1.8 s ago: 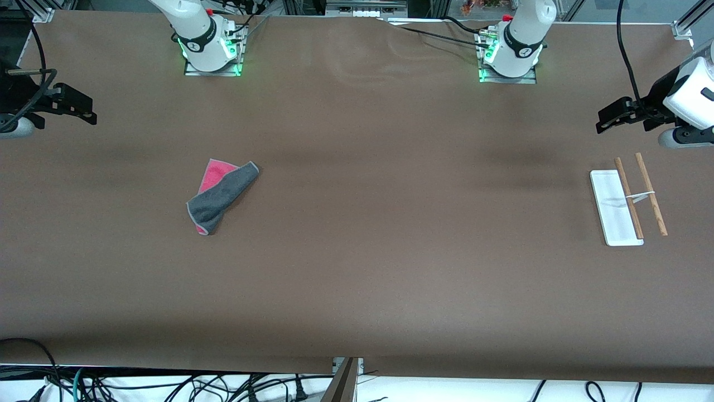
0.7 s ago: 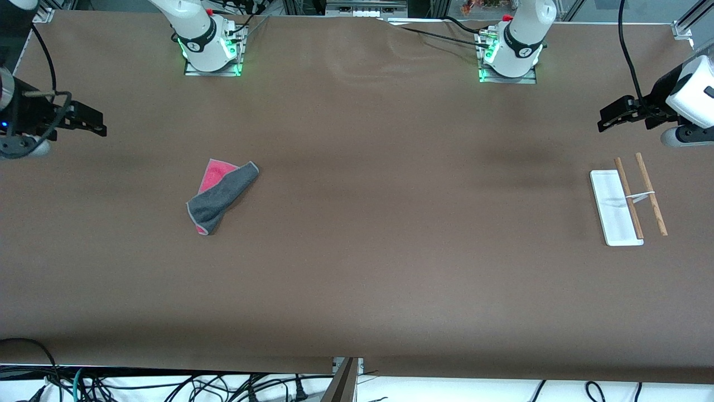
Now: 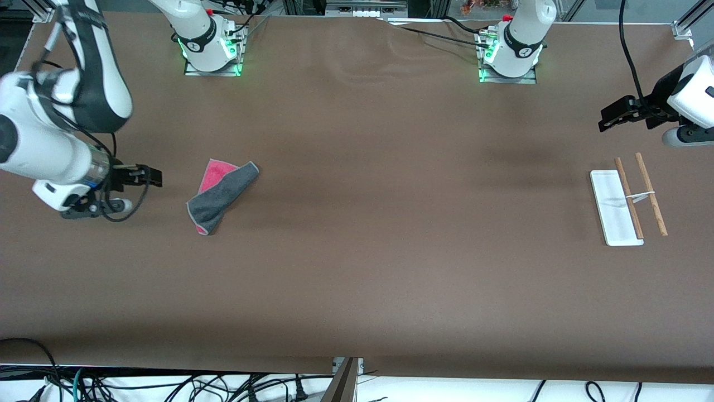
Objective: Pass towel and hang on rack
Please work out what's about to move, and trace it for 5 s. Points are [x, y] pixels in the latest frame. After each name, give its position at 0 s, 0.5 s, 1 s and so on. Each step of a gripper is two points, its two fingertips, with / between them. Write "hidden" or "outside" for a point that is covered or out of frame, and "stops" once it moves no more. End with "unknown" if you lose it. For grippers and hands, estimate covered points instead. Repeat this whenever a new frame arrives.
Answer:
grey and pink towel: [221, 193] [221, 193] [221, 193] [221, 193] [221, 193] [221, 193] [222, 193] [222, 193] [222, 192] [224, 199] [262, 205]
robot's right gripper: [122, 188]/[157, 183] [157, 210]/[187, 201] [180, 212]/[205, 200] [182, 216]/[206, 203] [184, 218]/[208, 204] [187, 217]/[208, 205] [193, 212]/[210, 202] [191, 205]/[203, 197] [199, 196]/[199, 196] [202, 202]/[202, 202] [252, 194]/[252, 193]

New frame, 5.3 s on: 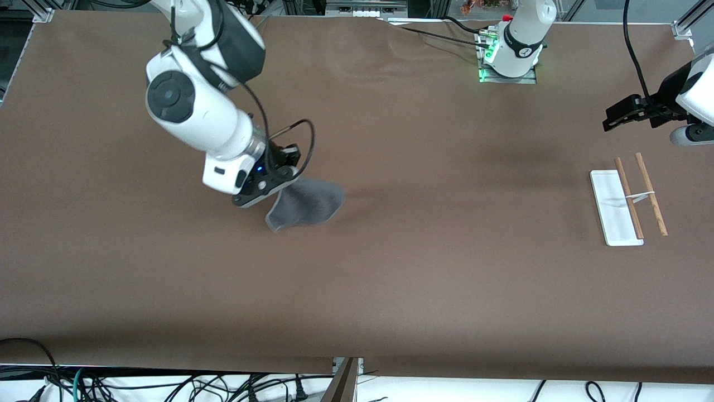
grey and pink towel: [303, 203] [349, 171] [374, 160] [383, 162] [398, 158] [413, 154] [425, 153] [430, 156] [439, 167] [444, 172] [445, 173]
robot's left gripper: [606, 126]/[649, 123] [614, 127]/[656, 122] [605, 128]/[645, 124] [581, 155]/[617, 151] [559, 185]/[591, 181] [542, 203]/[561, 195] [516, 221]/[522, 208] [500, 225]/[505, 217] [494, 221]/[502, 220] [460, 222]/[465, 202] [441, 223]/[443, 200]
robot's right gripper: [288, 177]/[289, 177] [340, 143]/[340, 143] [375, 121]/[376, 121] [386, 131]/[387, 131] [417, 123]/[418, 122] [429, 118]/[429, 118] [432, 118]/[432, 117] [438, 119]/[439, 119] [448, 135]/[448, 134] [456, 140]/[456, 140] [457, 140]/[458, 139]

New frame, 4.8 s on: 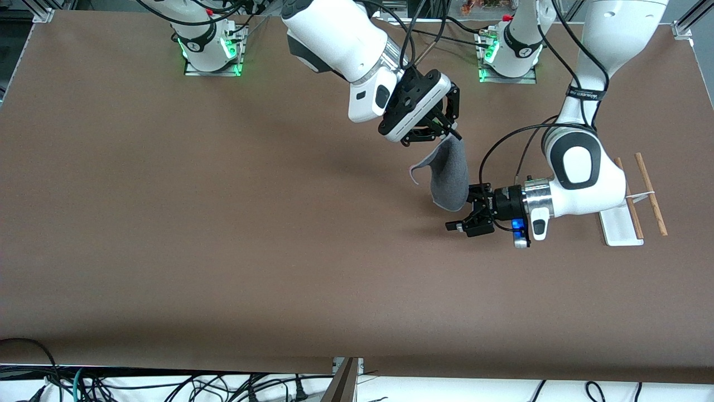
grey and pink towel: [445, 173] [444, 173] [451, 172] [463, 171] [471, 180] [504, 179] [551, 180] [581, 183] [597, 182] [617, 181] [632, 180]
robot's left gripper: [447, 225]/[449, 200] [437, 215]/[438, 206] [439, 202]/[439, 202] [480, 197]/[480, 196] [490, 192]/[491, 191] [525, 179]/[526, 179] [572, 173]/[572, 173] [601, 172]/[601, 173] [618, 173]/[618, 173] [645, 173]/[645, 173] [664, 174]/[665, 175]
robot's right gripper: [457, 140]/[458, 139] [457, 140]/[458, 139] [457, 140]/[458, 139] [451, 145]/[464, 134] [436, 152]/[471, 120] [415, 160]/[450, 131] [317, 181]/[354, 164] [193, 187]/[234, 183] [63, 141]/[109, 149] [37, 127]/[88, 131] [35, 128]/[87, 130]

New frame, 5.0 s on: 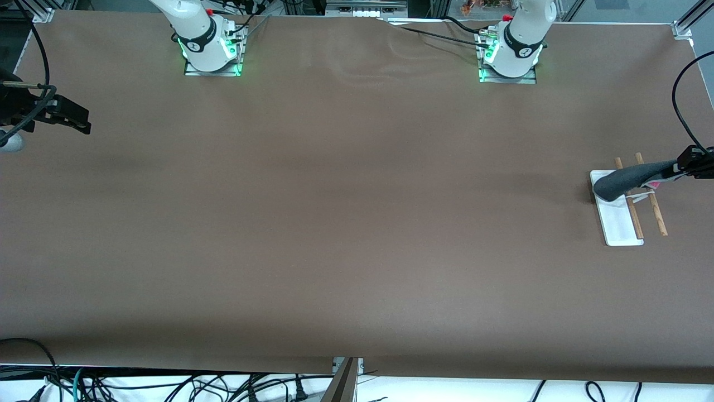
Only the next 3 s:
robot's left gripper: [664, 174]/[665, 175] [668, 170]/[679, 178] [689, 165]/outside [674, 138]/outside [620, 113]/[664, 114] [608, 109]/[651, 108] [611, 104]/[655, 102]

